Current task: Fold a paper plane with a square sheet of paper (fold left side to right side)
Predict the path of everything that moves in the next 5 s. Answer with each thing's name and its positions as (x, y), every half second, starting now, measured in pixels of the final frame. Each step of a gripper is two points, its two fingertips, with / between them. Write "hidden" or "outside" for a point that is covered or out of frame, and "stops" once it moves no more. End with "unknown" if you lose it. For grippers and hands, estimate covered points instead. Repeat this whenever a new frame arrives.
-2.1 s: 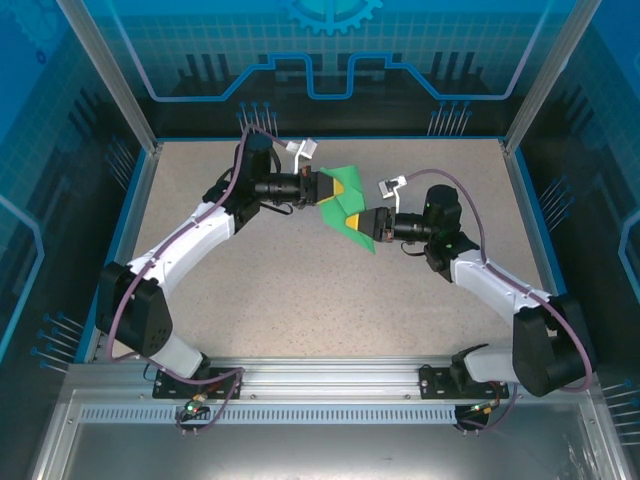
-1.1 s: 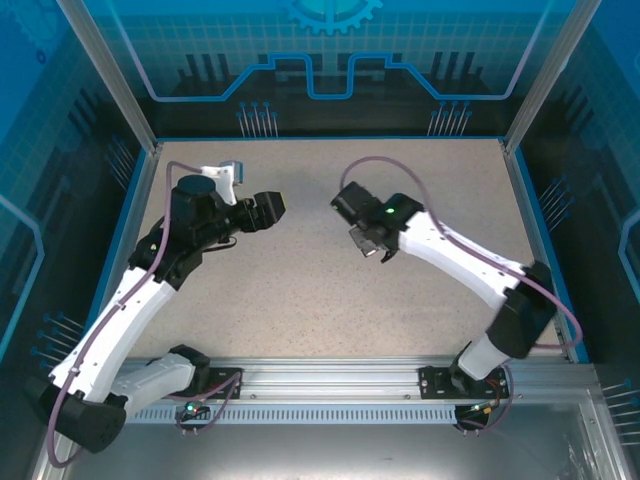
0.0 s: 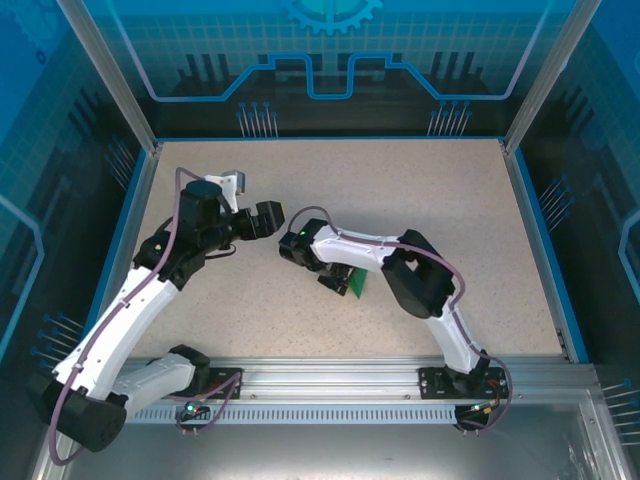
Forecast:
green paper sheet: (351, 261) (354, 268) (354, 268) (354, 269) (353, 274) (353, 277) (353, 278) (354, 280) stops
robot's left gripper: (250, 214)/(280, 210) (277, 233)/(302, 226) (317, 259)/(336, 251) (336, 253)/(343, 250) (340, 255)/(340, 255) (343, 254)/(343, 254) (342, 256)/(342, 256) (337, 257)/(343, 256) (334, 258)/(351, 267) (344, 293)/(365, 310) (342, 295)/(360, 311)
robot's right gripper: (350, 284)/(360, 267) (363, 280)/(389, 266) (371, 257)/(401, 258) (373, 253)/(400, 258) (364, 253)/(380, 257) (358, 250)/(368, 254) (361, 252)/(364, 253) (368, 251)/(368, 251) stops

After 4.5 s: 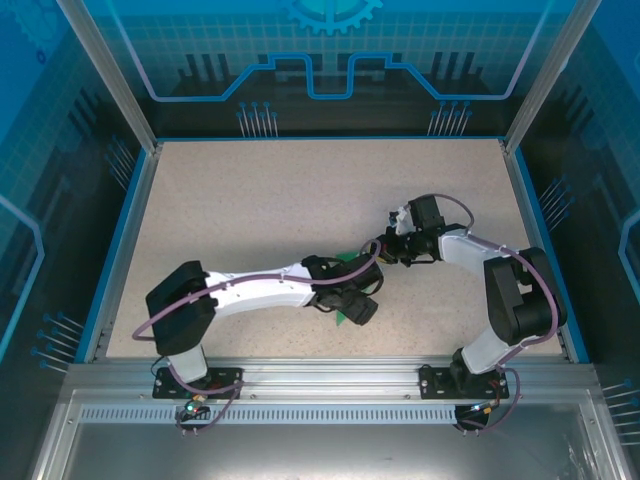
green paper sheet: (352, 283) (351, 283) (351, 283) (349, 281) (351, 275) (351, 270) (347, 268) (345, 266) stops
robot's left gripper: (344, 293)/(365, 310) (342, 295)/(360, 311) (344, 301)/(353, 309) (351, 304)/(351, 304) (353, 292)/(353, 292) (351, 290)/(351, 290) (350, 283)/(350, 283) (345, 282)/(345, 282) (344, 282)/(344, 282) (342, 283)/(342, 283) (338, 281)/(342, 278)
robot's right gripper: (368, 253)/(368, 253) (368, 254)/(368, 254) (368, 255)/(368, 255) (367, 253)/(370, 254) (389, 226)/(409, 233) (390, 257)/(409, 264) (367, 267)/(385, 272) (354, 264)/(370, 269) (347, 261)/(361, 265) (343, 258)/(356, 263) (343, 258)/(356, 263)

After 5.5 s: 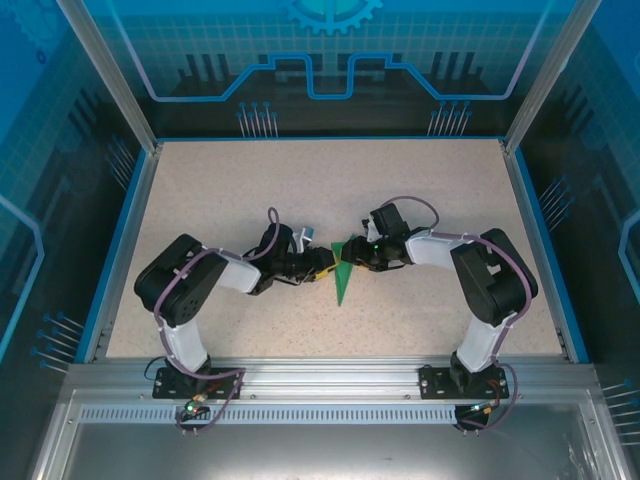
robot's right gripper: (343, 258)/(356, 263) (343, 259)/(356, 263) (342, 249)/(362, 257) (335, 235)/(359, 247) (333, 237)/(357, 249) (329, 234)/(354, 246) (328, 237)/(354, 248) (328, 238)/(354, 249) (329, 239)/(356, 249) (349, 248)/(352, 249) (342, 250)/(342, 250)

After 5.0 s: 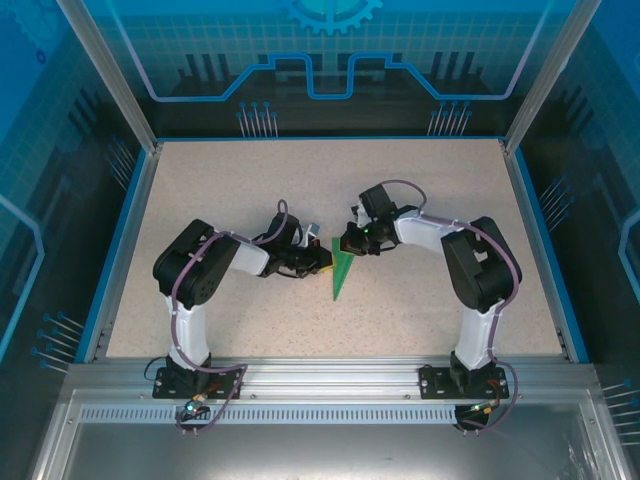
robot's left gripper: (335, 264)/(335, 264) (335, 264)/(335, 264) (335, 264)/(335, 264) (331, 265)/(335, 262) (335, 266)/(339, 264) (342, 279)/(346, 276) (340, 283)/(344, 281) (338, 285)/(342, 283) stops
robot's right gripper: (342, 250)/(342, 250) (345, 254)/(345, 254) (347, 257)/(347, 257) (347, 258)/(347, 258) (347, 258)/(347, 258) (347, 258)/(347, 258) (347, 258)/(347, 258) (346, 258)/(346, 258) (351, 258)/(351, 258) (342, 268)/(342, 268) (341, 269)/(341, 269)

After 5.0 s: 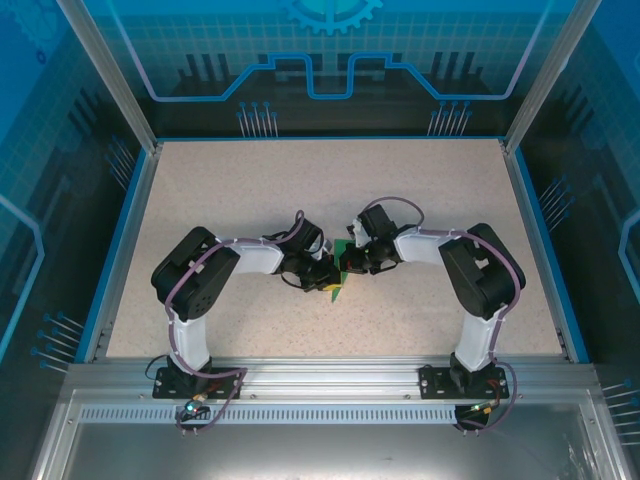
robot's right gripper: (341, 269)/(341, 269) (344, 267)/(344, 267) (352, 259)/(352, 259) (359, 249)/(359, 249) (369, 234)/(369, 234) (359, 236)/(359, 236) (347, 266)/(347, 266) stops

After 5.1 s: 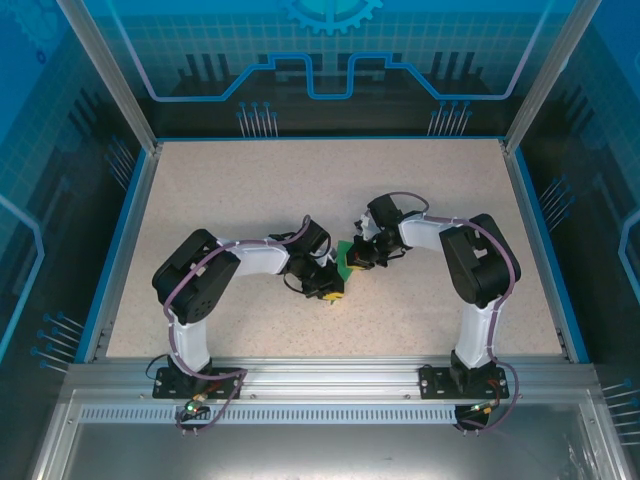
robot's left gripper: (340, 297)/(342, 296) (339, 297)/(341, 296) (334, 295)/(337, 294) (330, 296)/(332, 295) (319, 301)/(321, 301) (336, 280)/(338, 279) (334, 293)/(335, 293) (330, 299)/(331, 298) (317, 308)/(319, 308) (308, 272)/(315, 270) (299, 257)/(309, 255)
robot's right gripper: (348, 266)/(348, 266) (348, 267)/(348, 267) (348, 267)/(348, 267) (349, 267)/(349, 267) (349, 267)/(349, 267) (349, 267)/(349, 267) (349, 267)/(349, 267) (350, 267)/(350, 267) (352, 264)/(352, 264) (354, 245)/(374, 247) (348, 270)/(361, 271)

